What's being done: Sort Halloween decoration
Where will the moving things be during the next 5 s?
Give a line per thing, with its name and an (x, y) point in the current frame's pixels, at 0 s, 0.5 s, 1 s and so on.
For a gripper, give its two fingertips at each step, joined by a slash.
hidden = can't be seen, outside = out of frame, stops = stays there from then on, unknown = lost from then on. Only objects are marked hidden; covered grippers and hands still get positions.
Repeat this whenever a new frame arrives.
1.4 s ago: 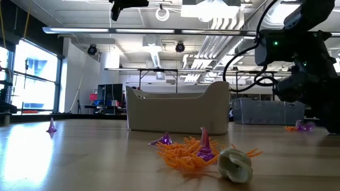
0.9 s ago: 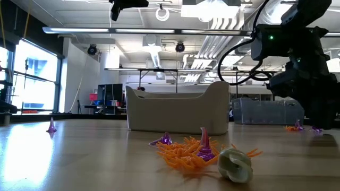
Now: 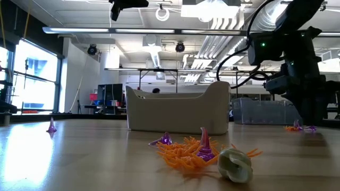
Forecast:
purple witch hat: (298, 126) (297, 126) (296, 125) (296, 125) (296, 125) (295, 125) (294, 125) (290, 125) (286, 125) stops
purple witch hat: (311, 128) (309, 127) (308, 127) (307, 127) (308, 127) (308, 127) (308, 127) (303, 127) (298, 127) stops
purple witch hat: (295, 125) (294, 125) (293, 125) (292, 125) (291, 125) (291, 125) (290, 125) (285, 125) (281, 125) stops
robot's right gripper: (310, 126)/(317, 126) (305, 126)/(312, 126) (300, 117)/(306, 117) (300, 117)/(307, 117) (301, 128)/(309, 128) (307, 134)/(314, 134) (294, 125)/(300, 125) (294, 116)/(299, 117) (280, 121)/(285, 121) (282, 130)/(287, 130) (288, 134)/(290, 134)

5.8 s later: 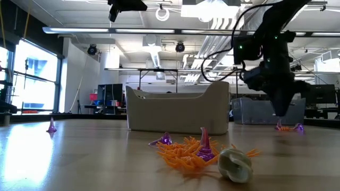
purple witch hat: (279, 114) (258, 86) (256, 81) (261, 82) hidden hidden hidden hidden hidden hidden hidden
robot's right gripper: (280, 116)/(281, 116) (258, 87)/(259, 87) (257, 82)/(257, 82) (259, 84)/(260, 84) (259, 83)/(265, 84) (263, 72)/(269, 75) (289, 107)/(294, 108) (304, 124)/(310, 125) (293, 125)/(298, 127) (296, 131)/(301, 133) (300, 132)/(300, 132)

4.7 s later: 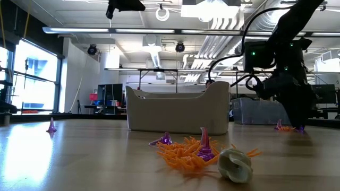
purple witch hat: (299, 128) (296, 127) (284, 110) (272, 93) (262, 79) (262, 81) (262, 82) hidden hidden hidden hidden
robot's right gripper: (297, 132)/(300, 133) (300, 133)/(300, 133) (298, 128)/(298, 128) (289, 105)/(289, 105) (260, 79)/(260, 79) (259, 82)/(259, 82) (261, 82)/(265, 82) (257, 73)/(262, 76) (270, 98)/(276, 101) (275, 119)/(283, 121) (272, 122)/(279, 124)

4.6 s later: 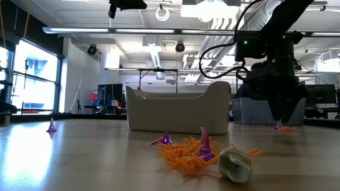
purple witch hat: (279, 125) (279, 125) (279, 125) (282, 125) (283, 124) (275, 112) (262, 82) (258, 74) (261, 79) (265, 89) (272, 116)
robot's right gripper: (276, 121)/(284, 123) (271, 122)/(279, 124) (275, 122)/(278, 123) (283, 123)/(283, 124) (284, 123)/(284, 123) (277, 110)/(277, 110) (262, 75)/(262, 75) (258, 72)/(258, 72) (259, 73)/(261, 73) (256, 65)/(261, 68) (256, 57)/(260, 60)

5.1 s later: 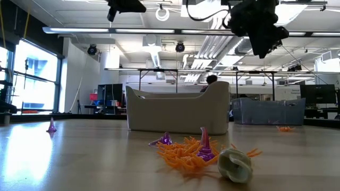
orange plastic spider: (286, 128) (286, 128) (286, 128) (284, 128) (281, 128) (277, 127) (269, 122) (244, 101) hidden hidden hidden
robot's left gripper: (146, 10)/(146, 10) (145, 12)/(145, 12) (145, 12)/(145, 12) (147, 6)/(147, 6) (148, 3)/(148, 3) (148, 3)/(148, 3) (148, 3)/(148, 3) (148, 4)/(148, 4) (148, 5)/(148, 5) outside outside
robot's right gripper: (257, 56)/(262, 58) (262, 69)/(266, 70) (298, 102)/(301, 102) (292, 126)/(296, 126) (278, 127)/(282, 128) (277, 134)/(282, 135) (281, 135)/(281, 135) (248, 107)/(248, 107) (198, 45)/(198, 45) (175, 1)/(175, 1) outside

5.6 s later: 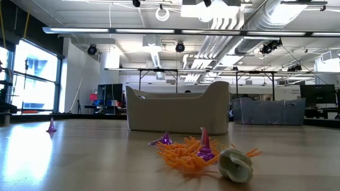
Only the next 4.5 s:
robot's right gripper: outside outside outside outside outside (176, 13)/(182, 15) (186, 27)/(191, 28) (191, 29)/(196, 34) (197, 25)/(203, 33) (211, 29)/(217, 35)

